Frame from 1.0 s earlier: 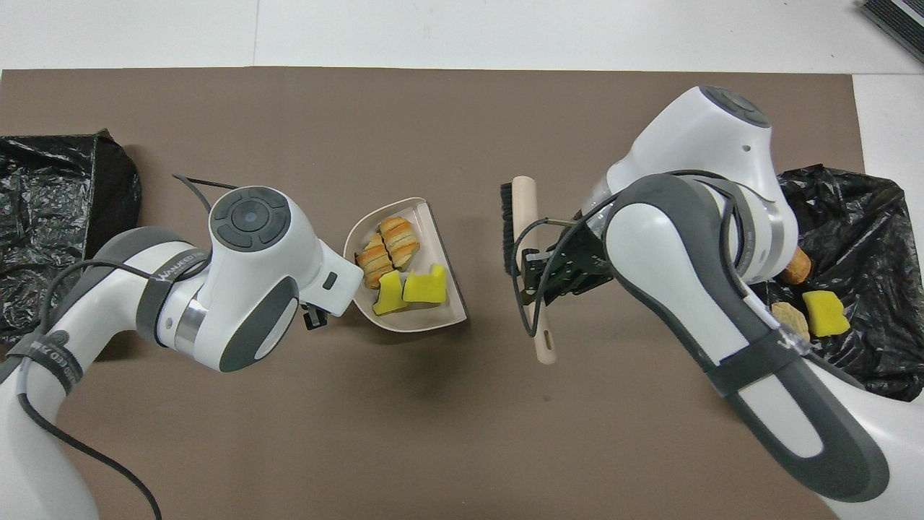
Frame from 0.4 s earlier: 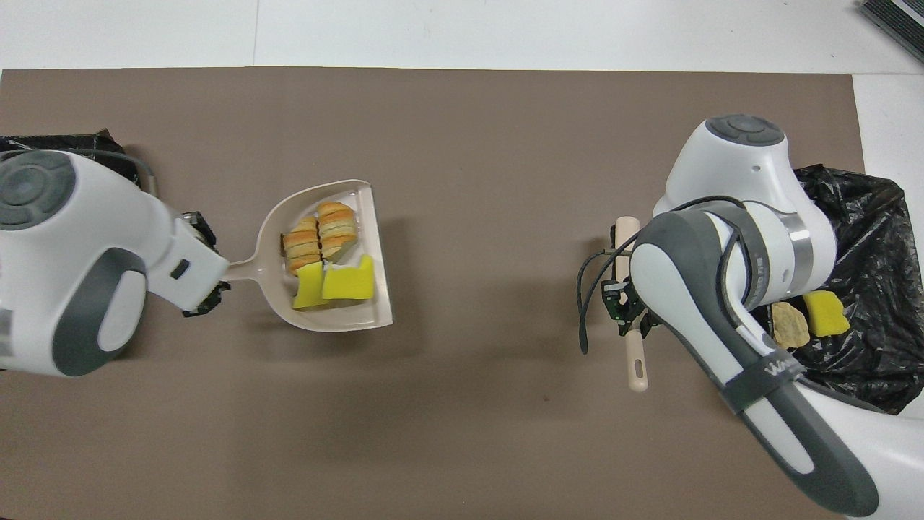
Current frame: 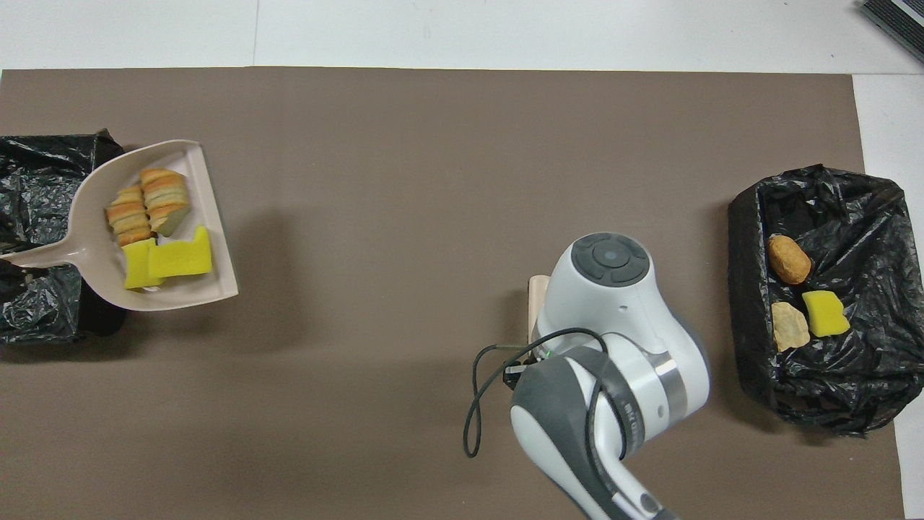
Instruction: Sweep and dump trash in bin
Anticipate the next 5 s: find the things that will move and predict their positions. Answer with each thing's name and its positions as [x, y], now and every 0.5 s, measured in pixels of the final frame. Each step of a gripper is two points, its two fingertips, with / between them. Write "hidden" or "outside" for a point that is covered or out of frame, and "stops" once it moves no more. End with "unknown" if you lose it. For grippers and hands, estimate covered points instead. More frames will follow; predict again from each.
beige dustpan: [144, 228] [17, 217] [0, 238] [0, 253] hidden hidden hidden [130, 182] [279, 169] [362, 174] [431, 197]
beige hand brush: [539, 361] [445, 419] [433, 435] [438, 440] stops
croissant piece: [129, 217] [3, 211] hidden hidden [26, 228] [39, 227] [39, 227] hidden hidden [39, 227] [39, 227]
croissant piece: [165, 198] [28, 189] [0, 208] [20, 216] [60, 213] [69, 211] [69, 211] hidden hidden [69, 211] [69, 211]
large yellow sponge piece: [180, 256] [47, 250] [17, 270] [25, 280] [23, 280] [18, 282] stops
small yellow sponge piece: [139, 264] [6, 259] hidden hidden hidden hidden hidden hidden hidden hidden hidden
robot's left gripper: [27, 271]/[22, 250] outside outside outside outside outside outside [68, 217]/[57, 198] [255, 240]/[237, 231] [389, 255]/[370, 253] [451, 277]/[434, 278]
robot's right gripper: [545, 400]/[529, 399] [463, 460]/[447, 461] [450, 473]/[434, 475] [468, 441]/[414, 443] [557, 339]/[500, 334] [671, 270]/[611, 270] [775, 225]/[710, 222] [850, 228]/[779, 217] [905, 243]/[826, 230] [911, 244]/[832, 233] [885, 241]/[807, 237]

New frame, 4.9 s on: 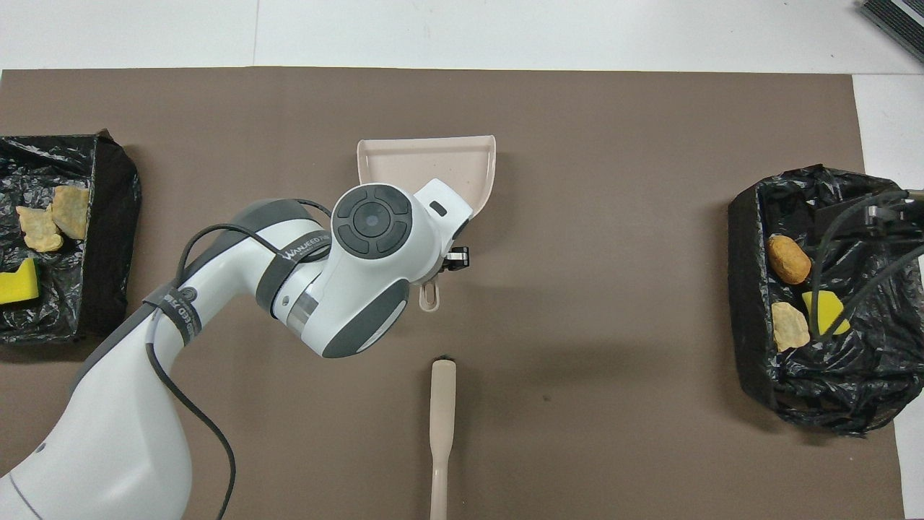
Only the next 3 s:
beige dustpan: [427, 194] [446, 213] stops
robot's left gripper: [444, 269]/[426, 270] [457, 284]/[440, 285] [457, 284]/[403, 286] [329, 306]/[263, 299] [194, 277]/[117, 269] [111, 257]/[25, 251] [91, 250]/[4, 244]

